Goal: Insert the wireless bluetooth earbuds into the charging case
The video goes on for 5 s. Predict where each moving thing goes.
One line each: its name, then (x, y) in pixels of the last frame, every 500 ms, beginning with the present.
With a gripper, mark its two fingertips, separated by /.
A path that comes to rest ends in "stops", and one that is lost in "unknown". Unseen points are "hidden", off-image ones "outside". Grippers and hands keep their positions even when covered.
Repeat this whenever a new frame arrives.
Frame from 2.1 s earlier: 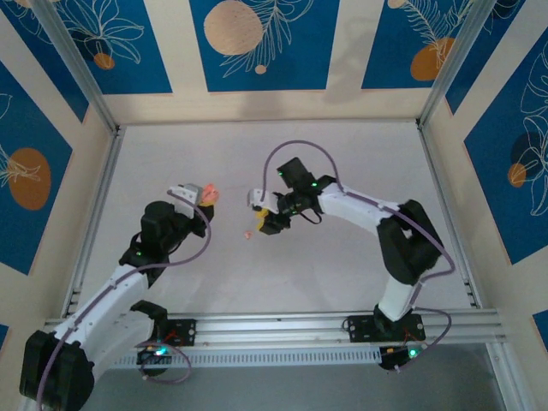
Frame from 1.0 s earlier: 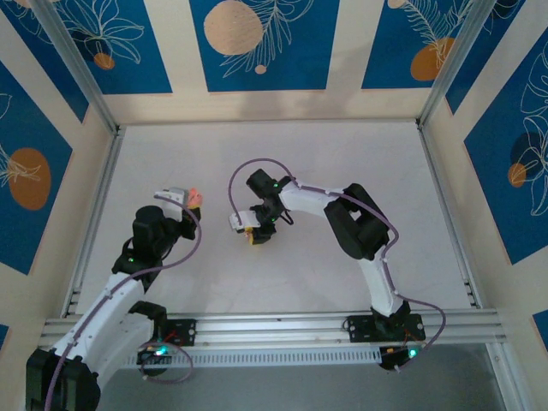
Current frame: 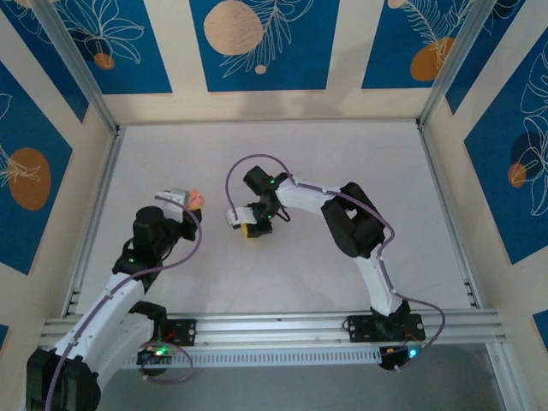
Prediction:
pink charging case: (195, 199) (213, 199) (251, 208) (260, 210) (260, 209) (260, 209) (257, 209) (251, 205) (245, 205) stops
pink earbud: hidden hidden (265, 203) (260, 204) (256, 207) (253, 208) (253, 208) hidden hidden hidden hidden
robot's left gripper: (193, 205)/(198, 206) (212, 205)/(216, 207) (254, 215)/(256, 219) (264, 212)/(266, 217) (265, 211)/(267, 216) (264, 211)/(266, 216) (261, 212)/(263, 216) (250, 210)/(253, 213) (243, 212)/(247, 215) stops
robot's right gripper: (247, 236)/(246, 234) (255, 211)/(255, 209) (266, 202)/(266, 200) (262, 206)/(262, 203) (255, 209)/(255, 206) (254, 210)/(254, 207) (258, 208)/(258, 205) (272, 211)/(272, 209) (297, 246)/(299, 245) (304, 256)/(307, 256) (304, 259)/(309, 259)

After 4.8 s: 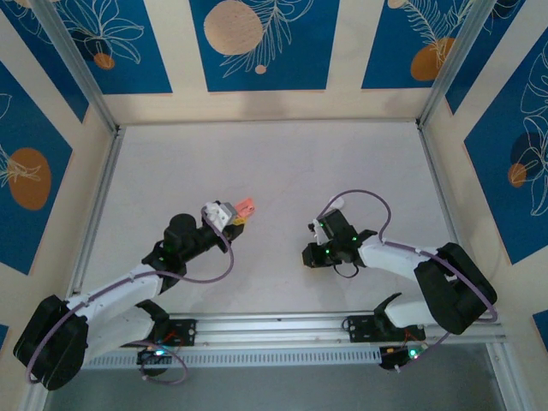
robot's right gripper: (305, 259)/(308, 259) (306, 259)/(311, 259) (309, 260)/(315, 261) (316, 261)/(322, 262) (319, 260)/(327, 264) (314, 259)/(321, 263) (305, 248)/(312, 252) (311, 258)/(322, 263) (307, 261)/(318, 266) stops

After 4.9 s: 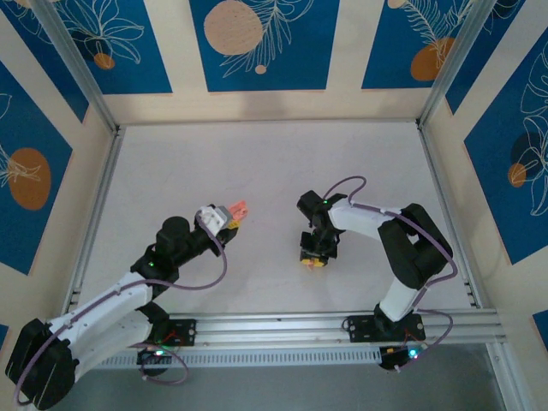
pink charging case: (238, 211) (243, 214) (252, 212) (262, 210) (269, 208) (271, 205) stops
pink earbud: (310, 265) (308, 258) (295, 238) (283, 219) (272, 204) hidden hidden hidden hidden hidden hidden
robot's left gripper: (235, 216)/(239, 220) (241, 219)/(244, 224) (260, 227)/(263, 231) (270, 217)/(273, 222) (272, 211)/(275, 216) stops
robot's right gripper: (307, 262)/(314, 264) (307, 252)/(313, 253) (294, 215)/(299, 215) (282, 202)/(286, 201) (272, 204)/(276, 203) (269, 207)/(272, 205) (267, 207)/(271, 205) (267, 209)/(272, 206) stops

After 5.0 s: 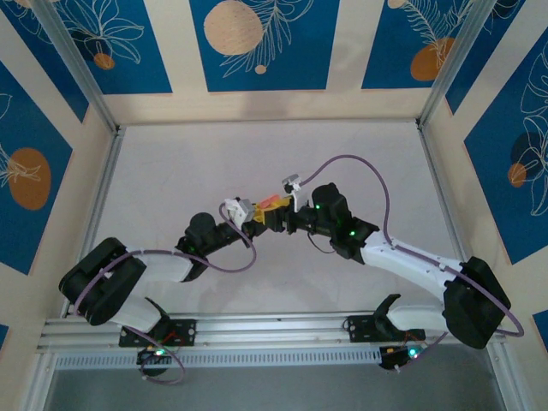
robot's right gripper: (263, 211)/(273, 205) (263, 209)/(274, 201) (273, 202)/(282, 195) (282, 211)/(286, 209) (276, 215)/(277, 215) (274, 214)/(275, 213) (272, 214)/(273, 214) (272, 213)/(272, 213) (271, 213)/(274, 213) (269, 210)/(270, 209) (266, 213)/(268, 212)

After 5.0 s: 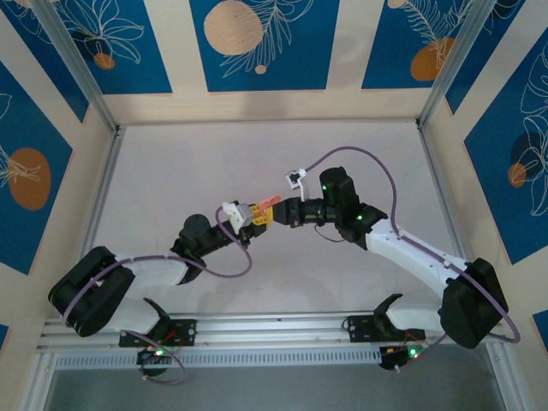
pink charging case: (270, 205) (271, 209) (273, 217) (275, 224) (275, 224) (279, 216) (289, 204) (297, 194) (298, 200) (298, 205) (298, 205)
robot's left gripper: (269, 210)/(272, 215) (269, 212)/(272, 217) (271, 221)/(273, 227) (273, 227)/(275, 234) (273, 225)/(275, 232) (273, 219)/(275, 225) (285, 204)/(288, 206) (295, 196)/(298, 194) (299, 201)/(302, 198) (290, 207)/(299, 201) (208, 172)/(237, 172)
robot's right gripper: (266, 212)/(268, 212) (265, 211)/(267, 210) (282, 199)/(288, 193) (276, 207)/(281, 202) (274, 215)/(276, 212) (283, 217)/(285, 213) (316, 193)/(323, 196) (319, 196)/(327, 200) (319, 197)/(327, 201) (320, 196)/(328, 201) (339, 187)/(363, 194)

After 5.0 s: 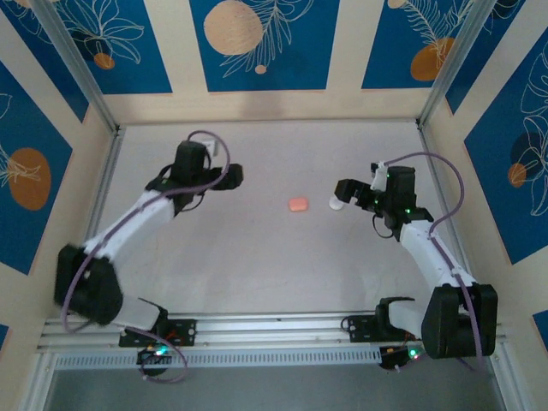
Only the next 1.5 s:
robot's left gripper: (210, 173)/(239, 172) (164, 212)/(195, 215) (154, 193)/(184, 192) (159, 195)/(189, 195)
robot's right gripper: (339, 187)/(363, 193) (352, 193)/(378, 197) (343, 191)/(369, 190) (344, 190)/(369, 188)

